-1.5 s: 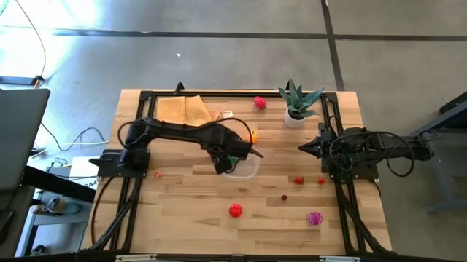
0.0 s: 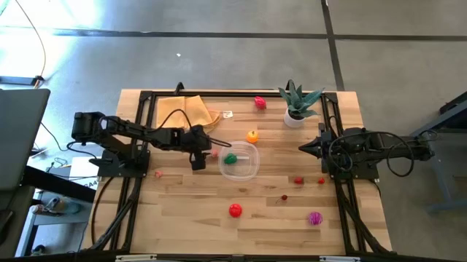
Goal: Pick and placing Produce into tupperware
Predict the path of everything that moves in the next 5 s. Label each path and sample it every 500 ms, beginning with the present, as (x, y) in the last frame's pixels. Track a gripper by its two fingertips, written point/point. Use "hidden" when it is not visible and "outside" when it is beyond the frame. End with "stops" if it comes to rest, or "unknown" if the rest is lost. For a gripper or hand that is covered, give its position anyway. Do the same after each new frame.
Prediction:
robot's left gripper: (210, 147)/(211, 154) (212, 148)/(212, 156) (213, 148)/(213, 157) (215, 151)/(215, 159) (216, 151)/(216, 159) (216, 152)/(216, 158) (216, 152)/(216, 157) (215, 147)/(215, 152) (227, 141)/(227, 147) (233, 148)/(233, 153) (232, 149)/(232, 155)

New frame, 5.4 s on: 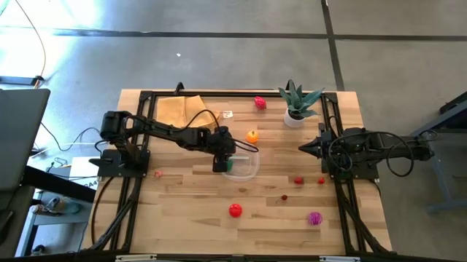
small pink toy fruit: (158, 174) (158, 174) (158, 174) hidden hidden hidden hidden hidden hidden hidden (152, 181)
robot's left gripper: (232, 150)/(232, 155) (231, 148)/(231, 157) (224, 144)/(224, 153) (182, 158)/(186, 166) (167, 164)/(170, 170) (157, 172)/(158, 179) (159, 177)/(160, 184) (158, 174)/(162, 180) (163, 173)/(168, 176) (159, 172)/(166, 174) (154, 175)/(161, 178)

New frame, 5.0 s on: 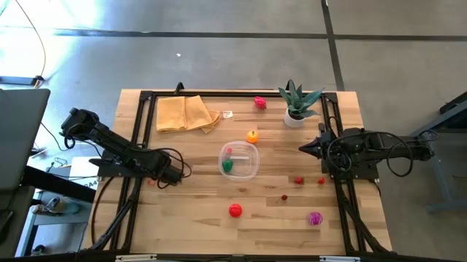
robot's left gripper: (155, 175)/(162, 178) (151, 179)/(157, 183) (148, 182)/(155, 184) (147, 181)/(154, 184) (146, 180)/(153, 183) (148, 180)/(155, 183) (148, 180)/(155, 183) (150, 181)/(154, 182) (149, 180)/(154, 182) (165, 174)/(170, 176) (186, 159)/(190, 162)

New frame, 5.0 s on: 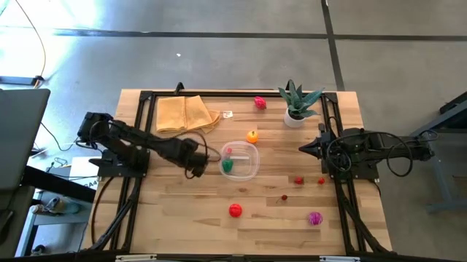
robot's left gripper: (186, 159)/(190, 162) (215, 143)/(218, 147) (228, 145)/(231, 149) (229, 150)/(232, 154) (228, 150)/(230, 154) (226, 151)/(229, 155) (226, 152)/(229, 156) (225, 149)/(230, 157) (228, 154)/(230, 160) (221, 180)/(220, 187) (233, 201)/(231, 207)

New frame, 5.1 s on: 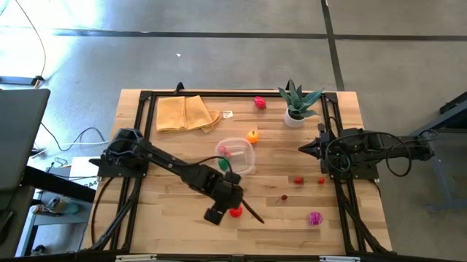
robot's left gripper: (233, 202)/(230, 208) (236, 201)/(233, 207) (234, 205)/(231, 211) (236, 206)/(233, 212) (237, 201)/(233, 211) (238, 203)/(230, 217) (240, 203)/(232, 217) (240, 204)/(233, 217) (242, 204)/(235, 218) stops

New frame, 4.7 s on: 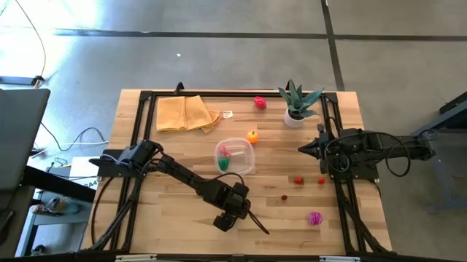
robot's left gripper: (242, 206)/(235, 219) (241, 207)/(235, 218) (241, 207)/(235, 218) (240, 208)/(234, 218) (240, 208)/(234, 219) (243, 201)/(236, 212) (250, 169)/(243, 181) (250, 150)/(243, 161) (246, 151)/(239, 162) stops

